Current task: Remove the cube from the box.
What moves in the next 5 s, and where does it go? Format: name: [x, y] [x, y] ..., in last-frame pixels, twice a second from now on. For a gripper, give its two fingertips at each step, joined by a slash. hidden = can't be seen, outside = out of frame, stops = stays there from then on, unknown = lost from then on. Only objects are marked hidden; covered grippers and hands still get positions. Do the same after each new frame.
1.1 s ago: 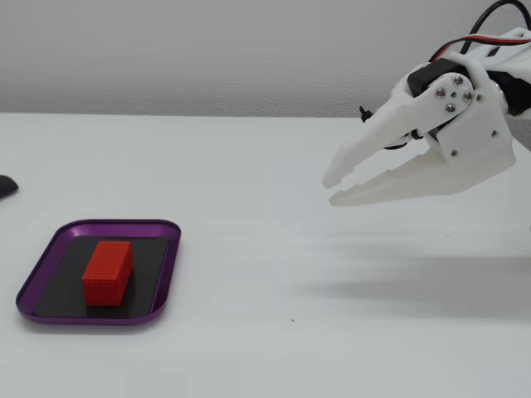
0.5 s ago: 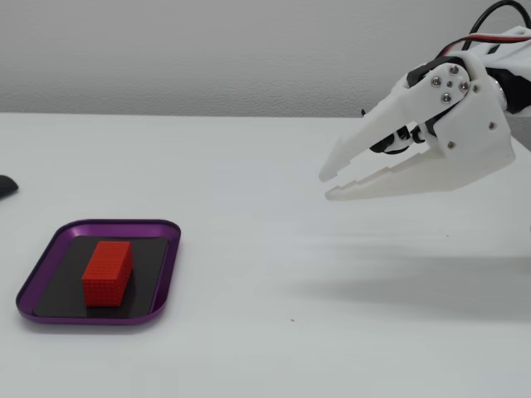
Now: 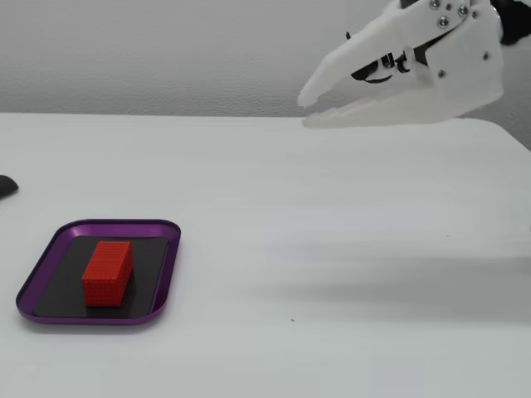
red block: [107, 274] [107, 274] [107, 274] [107, 274] [105, 273] [101, 272] [114, 269] [133, 265] [84, 55] [222, 152] [328, 274]
purple tray: [101, 272] [101, 272] [101, 272] [101, 272] [100, 272] [95, 271] [102, 268] [111, 265] stops
white gripper: [300, 104]/[304, 124] [139, 135]/[205, 180] [84, 209]/[169, 247] [68, 225]/[154, 261] [60, 229]/[145, 267] [59, 249]/[143, 286] [80, 262]/[146, 289] [106, 273]/[150, 288] [49, 52]/[90, 90] [191, 148]/[232, 181] [297, 276]/[339, 288]

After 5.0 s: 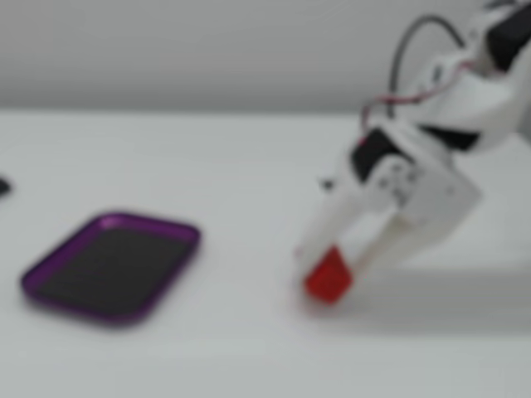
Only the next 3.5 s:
red block: [328, 274] [309, 279] [291, 284] stops
white gripper: [297, 276]/[339, 288] [281, 248]/[326, 269] [265, 221]/[314, 250] [292, 37]/[323, 84] [301, 136]/[323, 182] [316, 166]/[329, 192] [327, 181]/[332, 197] [326, 180]/[332, 196]

